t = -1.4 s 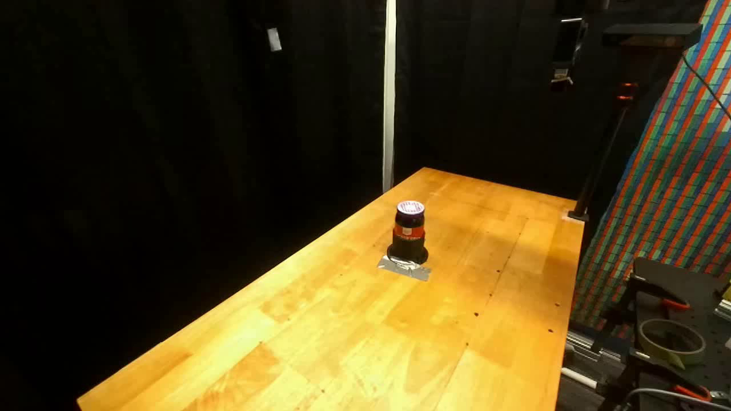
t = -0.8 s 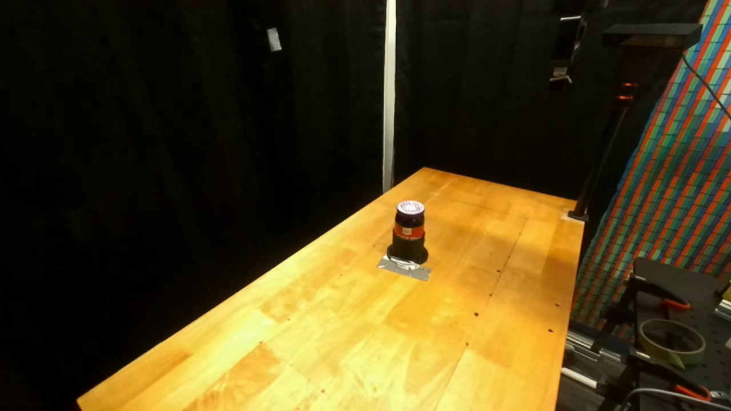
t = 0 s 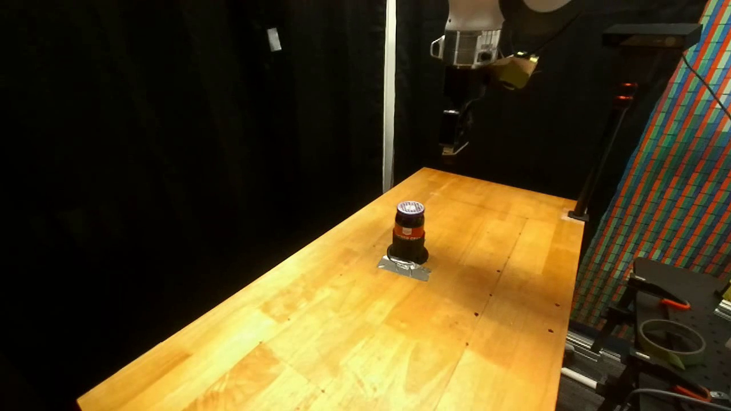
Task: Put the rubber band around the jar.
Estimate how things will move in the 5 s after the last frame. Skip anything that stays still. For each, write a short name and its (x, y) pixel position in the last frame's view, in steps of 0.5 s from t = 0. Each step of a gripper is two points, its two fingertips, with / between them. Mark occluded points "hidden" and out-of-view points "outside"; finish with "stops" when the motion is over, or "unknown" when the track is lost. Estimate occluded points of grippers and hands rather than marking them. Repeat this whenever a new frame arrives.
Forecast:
thin rubber band: (456, 151) (417, 176) (405, 192) (402, 205) (402, 211) (404, 215) (408, 218) (413, 220) stops
gripper: (460, 145)/(448, 162) (423, 166)/(408, 182) (412, 181)/(397, 198) (410, 196)/(395, 213) (409, 201)/(395, 218) (409, 204)/(394, 221) (427, 210)/(412, 227) (440, 216)/(426, 231) (434, 224)/(429, 230) (431, 220)/(429, 222) (430, 221)/(428, 223)

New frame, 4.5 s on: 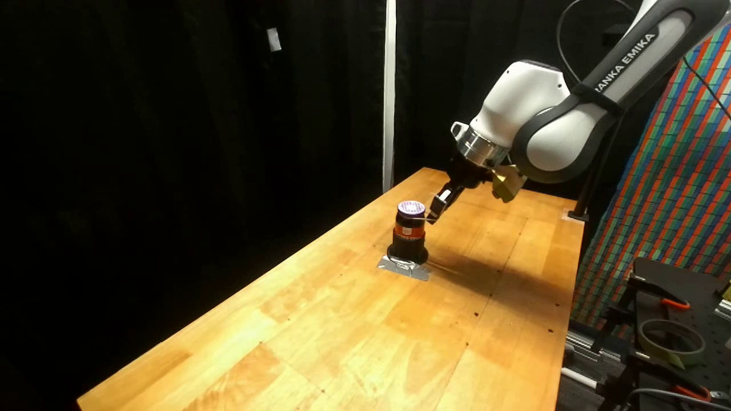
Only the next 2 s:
gripper: (431, 220)/(429, 222) (430, 221)/(428, 222) (438, 218)/(436, 219) (442, 211)/(441, 213) (451, 211)/(450, 213)

